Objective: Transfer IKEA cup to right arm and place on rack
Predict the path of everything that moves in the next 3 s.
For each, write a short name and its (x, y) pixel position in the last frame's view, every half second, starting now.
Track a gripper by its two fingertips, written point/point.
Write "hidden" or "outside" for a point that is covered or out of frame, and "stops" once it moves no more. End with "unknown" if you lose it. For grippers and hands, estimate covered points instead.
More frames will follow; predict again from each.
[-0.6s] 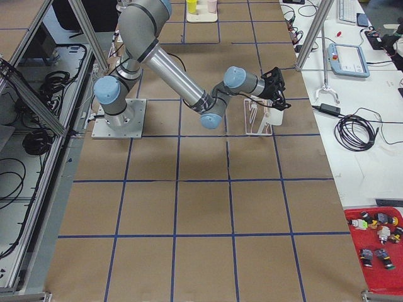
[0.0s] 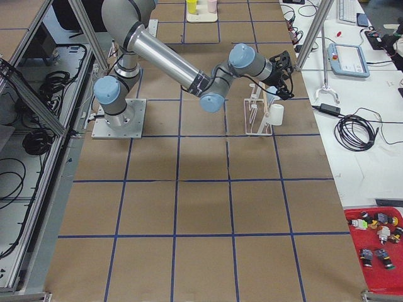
robot's right gripper: (289, 80)/(293, 97) (271, 70)/(274, 86) (235, 56)/(239, 70) (216, 41)/(219, 53) (209, 38)/(210, 50) stops

